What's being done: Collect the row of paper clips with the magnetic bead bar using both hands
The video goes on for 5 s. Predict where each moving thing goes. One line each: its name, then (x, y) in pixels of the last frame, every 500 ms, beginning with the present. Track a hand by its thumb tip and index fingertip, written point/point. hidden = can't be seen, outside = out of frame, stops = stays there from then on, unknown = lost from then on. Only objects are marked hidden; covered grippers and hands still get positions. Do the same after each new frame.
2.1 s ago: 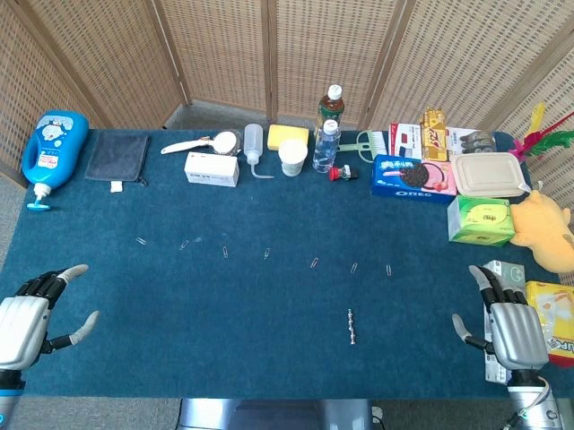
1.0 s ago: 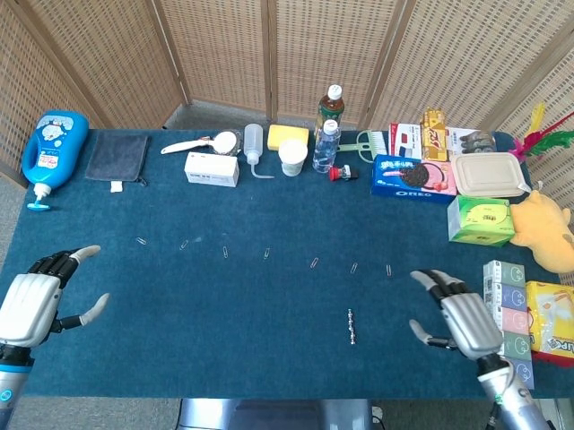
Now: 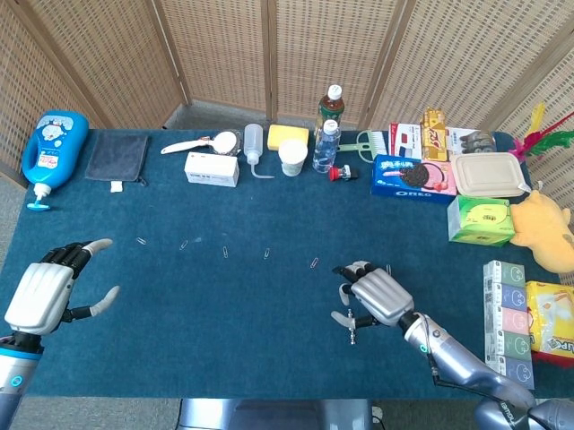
left robot hand: (118, 288)/(111, 242) (118, 289)/(112, 242) (111, 291)/(103, 243) stops
right robot hand: (332, 314)/(346, 303) (331, 317)/(348, 305) (328, 323)/(345, 310) (330, 325)/(346, 312) (337, 325)/(353, 312) (343, 324)/(359, 310) (343, 325)/(360, 312) (345, 330)/(361, 316) (353, 333)/(370, 321) (355, 340)/(370, 327) (356, 334)/(370, 318)

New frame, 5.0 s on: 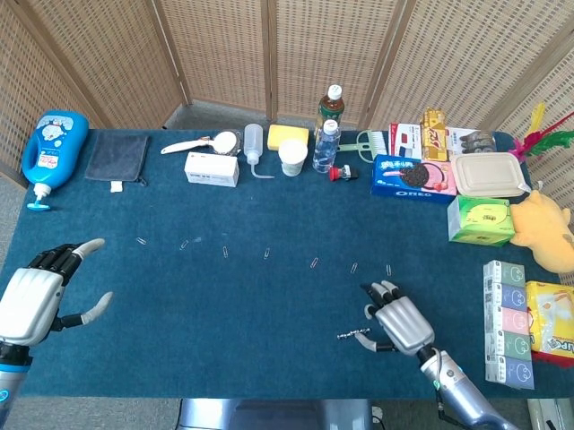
left robot hand: (112, 293)/(104, 241) (102, 303)/(94, 254) (98, 302)/(88, 253) (97, 298)/(88, 247) (97, 296)/(89, 246) (98, 295)/(90, 244) (98, 295)/(88, 244) (96, 295)/(87, 243) (95, 294)/(85, 242) stops
right robot hand: (356, 334)/(370, 318) (383, 298)/(392, 252) (408, 308)/(409, 256) (388, 331)/(383, 290) (369, 337)/(370, 318) (360, 335)/(363, 322) (358, 335)/(352, 317) (361, 334)/(351, 317) (361, 334)/(355, 323) stops

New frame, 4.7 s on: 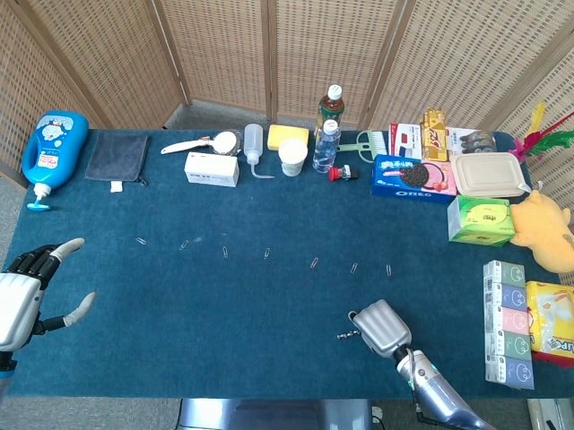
silver magnetic bead bar: (353, 333) (353, 333) (352, 333) (353, 333) (355, 333) (363, 325) (370, 307) (376, 286) (383, 270) (390, 263) (391, 261)
right robot hand: (361, 334)/(357, 326) (361, 333)/(357, 326) (360, 333)/(356, 326) (360, 333)/(356, 327) (363, 333)/(359, 327) (367, 327)/(364, 322) (372, 310)/(369, 305) (376, 290)/(374, 284) (383, 275)/(381, 267) (390, 267)/(389, 260) (393, 266)/(391, 259)

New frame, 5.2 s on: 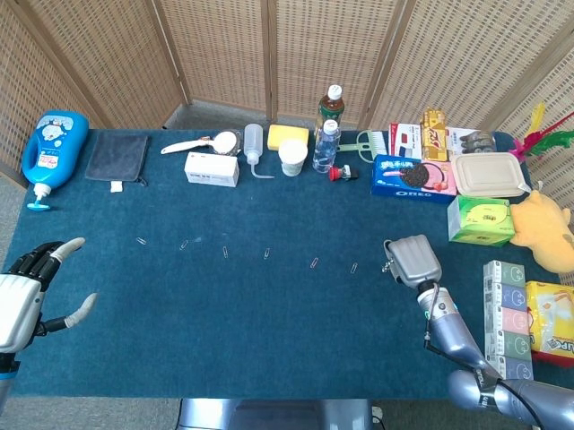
silver magnetic bead bar: (391, 261) (366, 260) (354, 262) (352, 262) (356, 262) (345, 259) (322, 261) (313, 258) (315, 257) (307, 255) (289, 253)
metal paper clip: (387, 270) (360, 268) (348, 271) (347, 271) (349, 270) (338, 268) (317, 270) (308, 267) (310, 266) (302, 264) (284, 262)
metal paper clip: (353, 268) (353, 268) (346, 269) (345, 270) (347, 269) (336, 268) (314, 269) (306, 267) (308, 265) (300, 263) (282, 262)
pinkish paper clip: (314, 262) (314, 262) (314, 262) (314, 262) (314, 262) (314, 262) (312, 263) (308, 264) (310, 263) (302, 261) (284, 260)
left robot hand: (95, 294)/(84, 240) (97, 294)/(85, 240) (88, 296)/(75, 243) (85, 296)/(73, 243) (87, 295)/(75, 242) (87, 294)/(75, 241) (82, 296)/(69, 243) (76, 297)/(63, 244) stops
right robot hand: (393, 265)/(391, 259) (368, 263)/(366, 256) (355, 265)/(352, 259) (353, 266)/(350, 260) (357, 265)/(355, 259) (345, 263)/(342, 256) (323, 264)/(319, 257) (313, 262)/(309, 255) (315, 261)/(311, 254) (307, 259)/(304, 252) (290, 257)/(286, 250)

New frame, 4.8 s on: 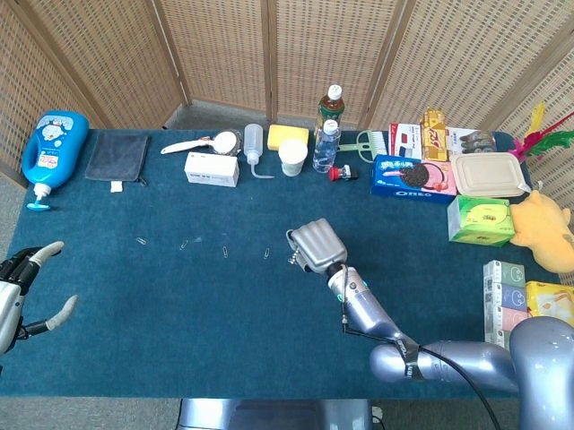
silver magnetic bead bar: (298, 253) (271, 254) (265, 254) (262, 253) (263, 253) (254, 251) (239, 252) stops
metal paper clip: (292, 262) (267, 264) (261, 262) (259, 261) (261, 261) (259, 259) stops
metal paper clip: (291, 261) (265, 263) (259, 262) (257, 260) (260, 260) (258, 254) (258, 248) stops
pinkish paper clip: (292, 259) (267, 262) (261, 261) (259, 259) (261, 259) (257, 253) stops
metal paper clip: (266, 254) (266, 256) (262, 258) (260, 256) (261, 256) (256, 251) stops
left robot hand: (76, 297)/(63, 244) (73, 297)/(59, 245) (70, 297)/(56, 246) (68, 297)/(54, 246) (68, 297)/(54, 246) (67, 298)/(53, 246) (69, 298)/(55, 246) (74, 299)/(64, 244) (97, 295)/(90, 240) (122, 283)/(121, 235) (151, 276)/(152, 235)
right robot hand: (299, 256)/(295, 249) (273, 258)/(269, 251) (265, 256)/(262, 250) (264, 254)/(260, 248) (264, 255)/(260, 249) (262, 253)/(254, 238) (269, 248)/(255, 221) (301, 242)/(288, 209) (349, 258)/(338, 227) (387, 276)/(380, 252) (408, 286)/(403, 268)

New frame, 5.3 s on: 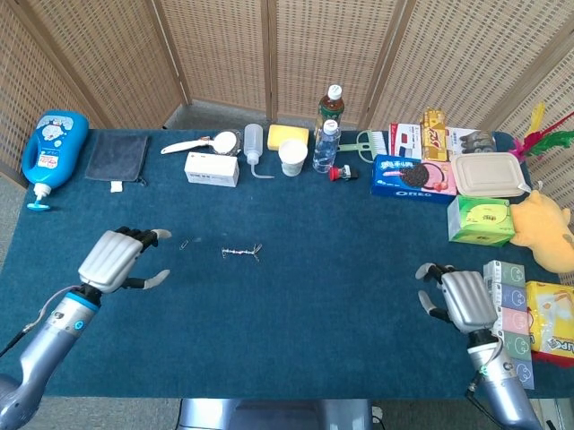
left robot hand: (169, 271)/(170, 235) (189, 261)/(194, 233) (195, 257)/(204, 235) (203, 255)/(212, 237) (214, 254)/(221, 240) (223, 255)/(229, 244) (229, 255)/(233, 245) (230, 255)/(233, 247) stops
right robot hand: (421, 292)/(417, 277) (429, 296)/(427, 282) (432, 295)/(431, 282) (436, 294)/(435, 283) (441, 294)/(441, 283) (447, 296)/(447, 286) (452, 297)/(453, 287) (455, 298)/(456, 290) (458, 299)/(459, 292) (460, 300)/(462, 294) (461, 300)/(463, 296)

